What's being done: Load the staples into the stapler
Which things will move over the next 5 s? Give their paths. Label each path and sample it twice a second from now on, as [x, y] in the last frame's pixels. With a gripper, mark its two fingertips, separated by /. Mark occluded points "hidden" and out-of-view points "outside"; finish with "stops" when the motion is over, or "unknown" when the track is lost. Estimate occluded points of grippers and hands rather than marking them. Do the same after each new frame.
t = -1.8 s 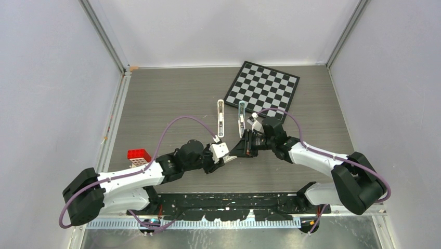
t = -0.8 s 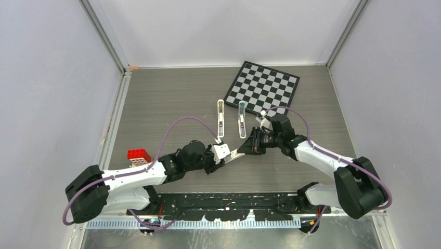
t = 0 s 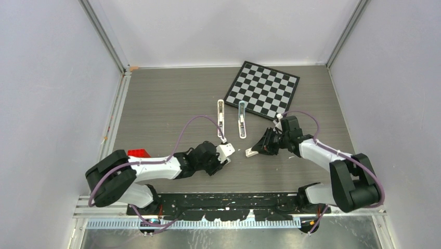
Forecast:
robot's left gripper: [219, 162]/[221, 167] [222, 162]/[227, 169] [223, 147]/[234, 165] [193, 123]/[212, 129] [182, 141]/[198, 139] [181, 143]/[196, 143] [178, 142]/[194, 143] stops
robot's right gripper: [252, 149]/[254, 151] [257, 148]/[266, 154] [260, 143]/[275, 151] [260, 144]/[273, 149] [239, 150]/[244, 149] [222, 156]/[226, 154] [224, 157]/[228, 156] [226, 160]/[230, 158] stops

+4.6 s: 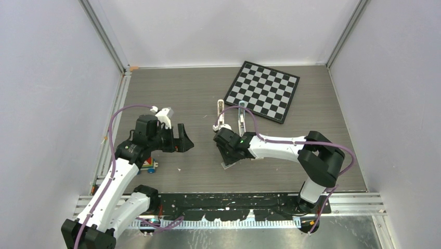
robot's right gripper: [225, 162]/[229, 160] [226, 162]/[230, 161] [226, 161]/[229, 160] [227, 162]/[230, 160] [227, 162]/[230, 160] [227, 162]/[229, 161] [226, 160]/[229, 159] [229, 148]/[232, 147] [240, 130]/[243, 130] [241, 125]/[244, 125] [242, 126]/[244, 126]

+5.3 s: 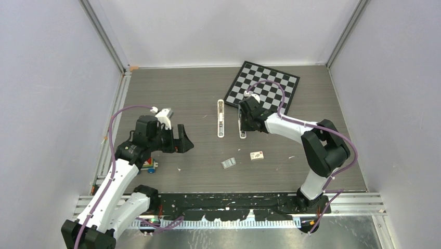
robot's left gripper: [176, 144]/[193, 145] [176, 144]/[193, 145] [176, 144]/[193, 145] [178, 141]/[194, 140] [206, 101]/[218, 98] [228, 98]/[237, 96] [236, 95]/[244, 93] [241, 96]/[247, 94] [242, 100]/[247, 98] [244, 104]/[248, 102] [245, 109]/[249, 108]
robot's right gripper: [242, 127]/[245, 127] [242, 128]/[245, 128] [241, 127]/[246, 127] [242, 118]/[252, 120] [244, 123]/[256, 125] [243, 125]/[253, 127] [244, 125]/[252, 127] [244, 128]/[252, 130] stops

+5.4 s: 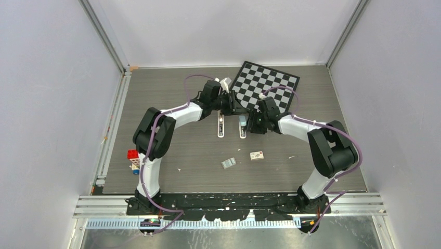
light blue stapler: [243, 127] [232, 127] [232, 127] [232, 127] [232, 127] hidden hidden [225, 132] [221, 132] [234, 128] [252, 125]
robot's left gripper: [242, 113]/[246, 111] [240, 112]/[245, 111] [219, 101]/[228, 100] [180, 115]/[199, 116] [172, 123]/[193, 126] [172, 123]/[192, 127] [173, 125]/[193, 127] [192, 126]/[206, 122] [199, 131]/[211, 124] [189, 128]/[202, 121] [190, 131]/[204, 125]
robot's right gripper: [244, 130]/[251, 131] [246, 130]/[254, 132] [238, 128]/[255, 131] [224, 133]/[242, 132] [224, 138]/[240, 136] [228, 137]/[237, 136] [231, 140]/[240, 139] [224, 135]/[232, 134] [220, 135]/[228, 134] [231, 127]/[239, 129] [252, 124]/[258, 129]

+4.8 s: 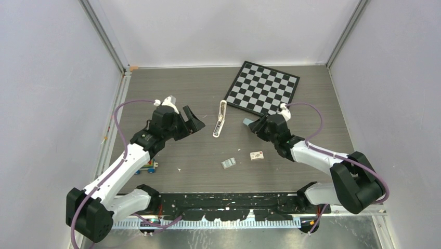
robot's left gripper: [190, 131]/[204, 124] [190, 132]/[204, 126] [193, 131]/[208, 126] [192, 129]/[206, 125] [190, 129]/[205, 126] [181, 129]/[201, 129] [171, 133]/[192, 137] [167, 132]/[188, 137] stops
robot's right gripper: [250, 125]/[256, 129] [252, 125]/[257, 131] [253, 127]/[257, 134] [256, 134]/[261, 142] [256, 128]/[266, 140] [241, 138]/[259, 142] [227, 156]/[236, 155] [228, 157]/[234, 155] [226, 160]/[231, 159] [222, 161]/[227, 160] [222, 164]/[227, 163]

